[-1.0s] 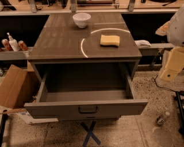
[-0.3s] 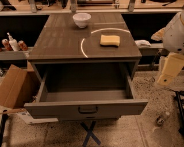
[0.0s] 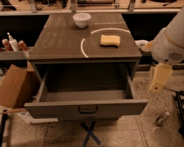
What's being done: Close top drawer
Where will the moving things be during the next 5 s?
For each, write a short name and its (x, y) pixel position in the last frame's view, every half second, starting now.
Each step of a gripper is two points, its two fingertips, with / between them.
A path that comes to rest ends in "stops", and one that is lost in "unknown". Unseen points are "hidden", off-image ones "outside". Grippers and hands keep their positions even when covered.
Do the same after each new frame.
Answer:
gray top drawer: (86, 91) (86, 91) (86, 91) (86, 91) (86, 91) (86, 91) (86, 91) (86, 91) (86, 91) (87, 87) (86, 85)
robot gripper: (150, 94)/(142, 49) (140, 98)/(133, 72) (134, 98)/(131, 91) (133, 99)/(130, 94) (131, 101)/(129, 98) (128, 110)/(125, 106) (124, 118)/(122, 115) (121, 119)/(118, 117) (116, 117)/(114, 114) (113, 112)/(110, 110) (110, 110)/(107, 107)

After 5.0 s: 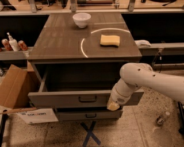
gray top drawer: (86, 85) (86, 83) (86, 81) (86, 80) (86, 78) (85, 77) stops
robot gripper: (110, 110)/(107, 107) (115, 106)/(113, 104) (119, 101)/(117, 99) (120, 96)/(118, 93) (120, 91)/(118, 89) (120, 89)/(118, 86) stops

